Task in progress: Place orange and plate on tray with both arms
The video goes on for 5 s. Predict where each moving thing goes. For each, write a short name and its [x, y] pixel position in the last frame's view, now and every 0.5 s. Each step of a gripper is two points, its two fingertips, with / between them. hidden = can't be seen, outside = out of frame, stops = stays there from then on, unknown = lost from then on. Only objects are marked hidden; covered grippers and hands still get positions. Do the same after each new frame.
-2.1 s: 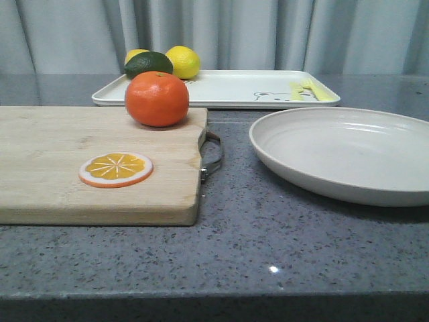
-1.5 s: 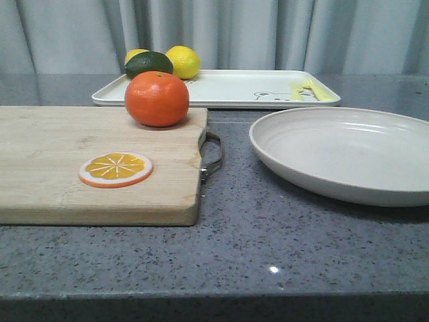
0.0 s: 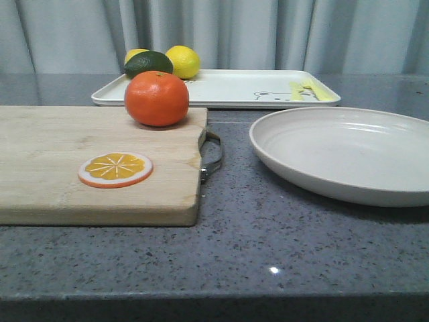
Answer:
whole orange: [157, 99] [157, 99] [157, 99] [157, 99] [157, 99] [157, 99] [156, 99] [188, 97] [269, 92] [342, 103] [346, 126]
robot's left gripper: outside outside outside outside [81, 2]/outside [139, 71]/[187, 61] [139, 97]/[187, 90] [146, 91]/[183, 85] [222, 49]/[264, 38] [326, 106]/[379, 101] [324, 121]/[380, 118]

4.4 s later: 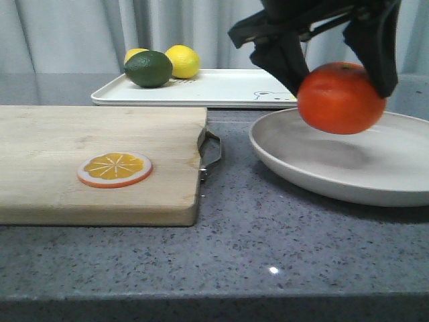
whole orange: [341, 98] [346, 125] [349, 127] [349, 127] [349, 127] [349, 127] [349, 127] [349, 127] [349, 128] [351, 128] [353, 129]
robot's left gripper: [320, 96]/[373, 90] [325, 121]/[379, 118] [321, 122]/[382, 119] [310, 118]/[372, 117] [297, 22]/[331, 13] outside outside outside outside outside outside

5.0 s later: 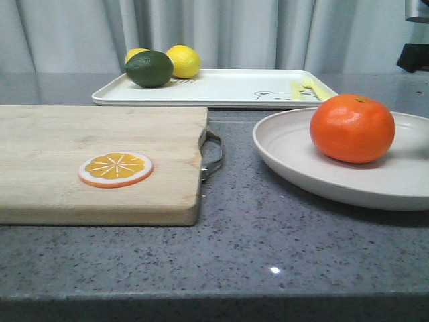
whole orange: [353, 129] [301, 84] [249, 40] [233, 42] [226, 56] [219, 70] [214, 78] stops
round white plate: [363, 158] [314, 108] [265, 58] [248, 56] [240, 65] [234, 75] [233, 82] stops
robot's right gripper: outside [416, 82]/[419, 83] [337, 51]/[339, 52] [287, 62]/[289, 63] [282, 68]/[284, 69] [287, 70]/[289, 71] [282, 67]/[294, 72] [303, 17]/[309, 20] outside outside outside

